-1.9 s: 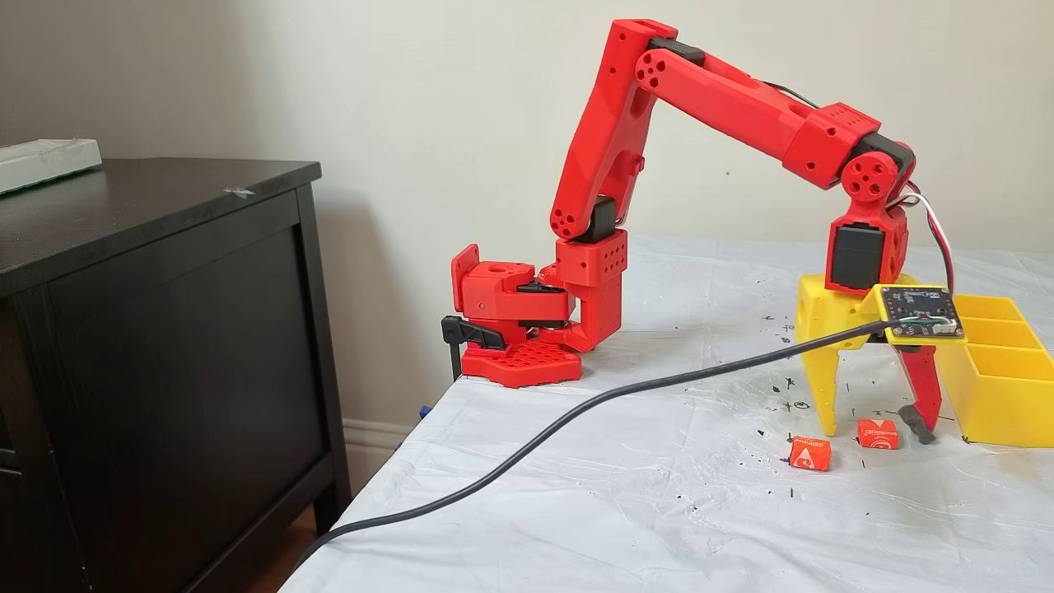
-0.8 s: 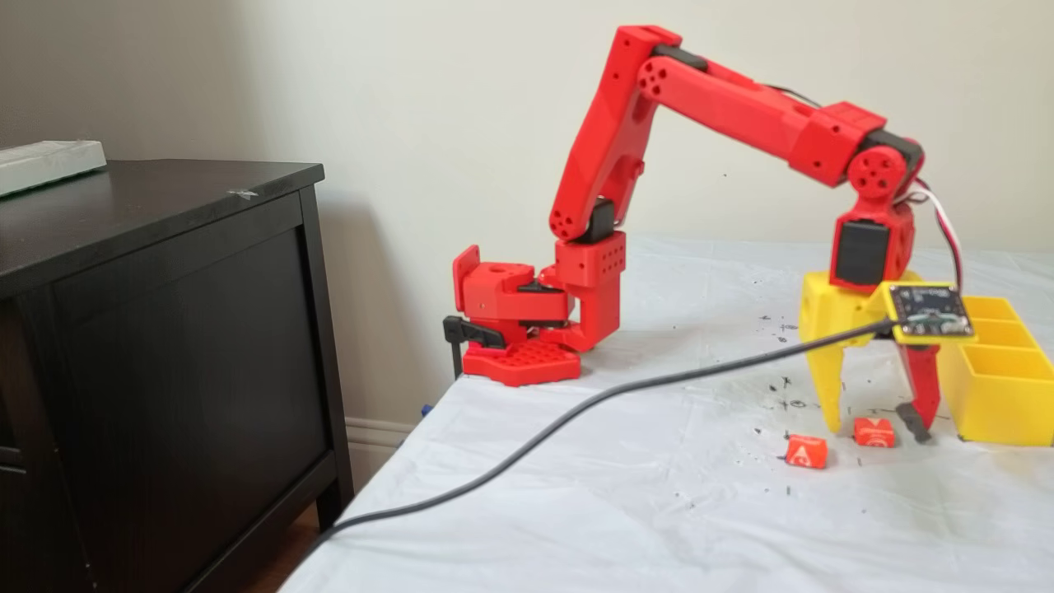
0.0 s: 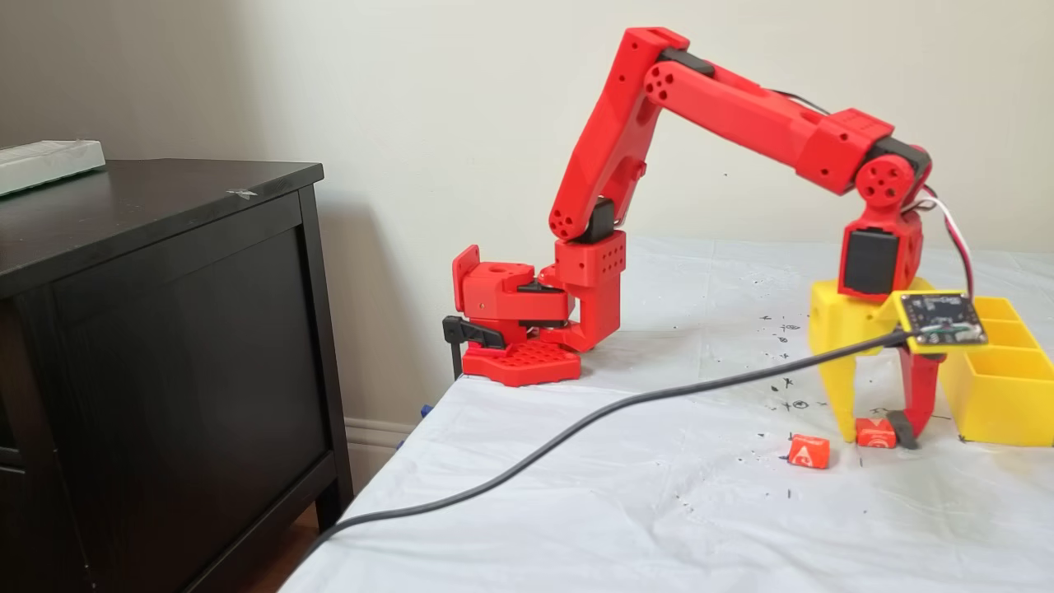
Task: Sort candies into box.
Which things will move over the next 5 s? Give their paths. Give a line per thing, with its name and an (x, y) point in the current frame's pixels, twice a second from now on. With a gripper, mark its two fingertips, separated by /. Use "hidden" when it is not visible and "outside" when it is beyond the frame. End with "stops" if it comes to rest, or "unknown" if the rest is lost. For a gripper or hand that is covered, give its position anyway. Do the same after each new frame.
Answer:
red wrapped candy: (875, 432) (871, 432) (903, 323) (956, 260) (982, 281) (985, 295) hidden hidden hidden hidden hidden
yellow and red gripper: (850, 440)/(911, 445) (848, 440)/(894, 443) (881, 334)/(928, 329) (937, 274)/(983, 259) (964, 292)/(1010, 279) (967, 307)/(1012, 295) (959, 312)/(992, 302) (948, 315)/(968, 309) (918, 319)/(930, 316) (844, 349)/(859, 347) (780, 394)/(818, 394)

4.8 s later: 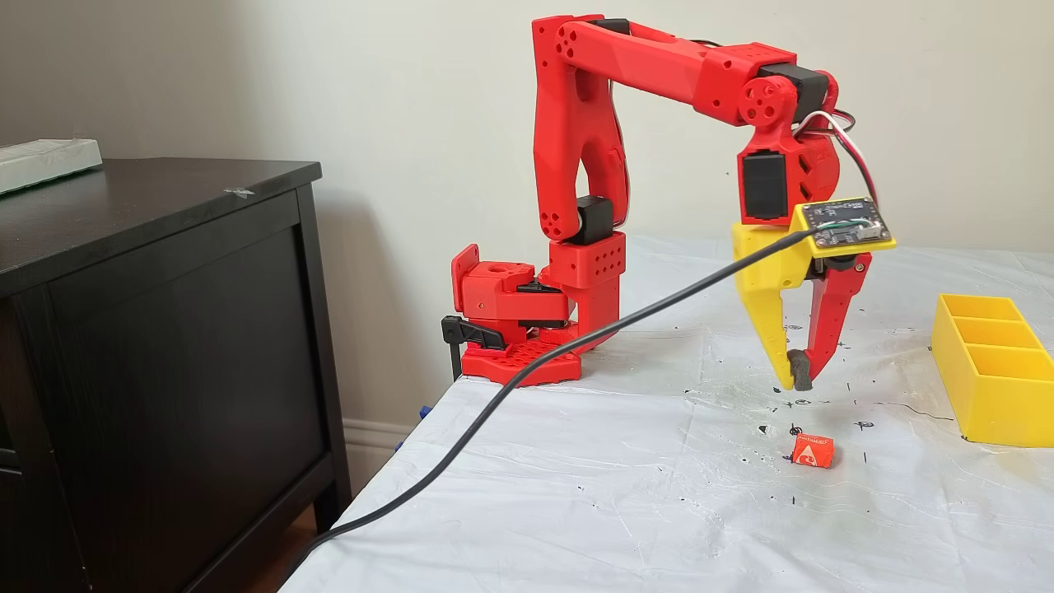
red wrapped candy: (814, 451) (814, 451) (814, 451) (814, 451) (814, 451) (813, 451) (811, 450) (808, 435) (855, 368) (954, 300) (1007, 300)
yellow and red gripper: (787, 389)/(804, 389) (770, 402)/(840, 402) (755, 416)/(867, 418) (761, 435)/(869, 443) (773, 441)/(875, 450) (774, 443)/(863, 454) (781, 452)/(849, 462) (784, 443)/(835, 452) (833, 380)/(878, 381) (933, 316)/(980, 307) (989, 316)/(1035, 305)

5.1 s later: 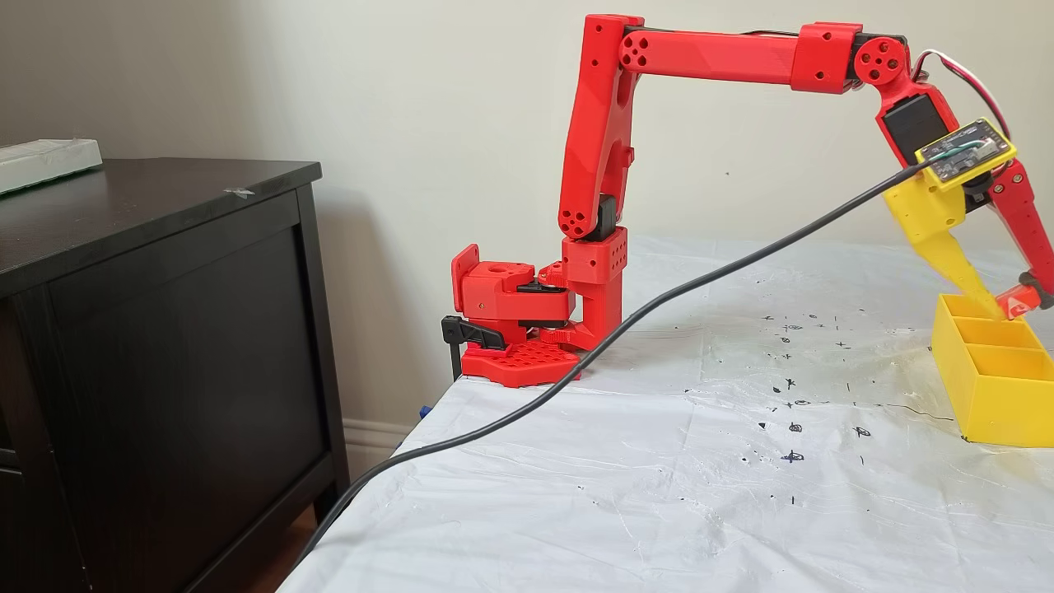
yellow and red gripper: (1000, 316)/(1046, 305) (993, 321)/(1038, 308) (988, 328)/(1033, 316) (985, 335)/(1050, 253) (985, 336)/(1016, 313) (899, 315)/(913, 311) (755, 326)/(764, 322) (723, 354)/(731, 350) stops

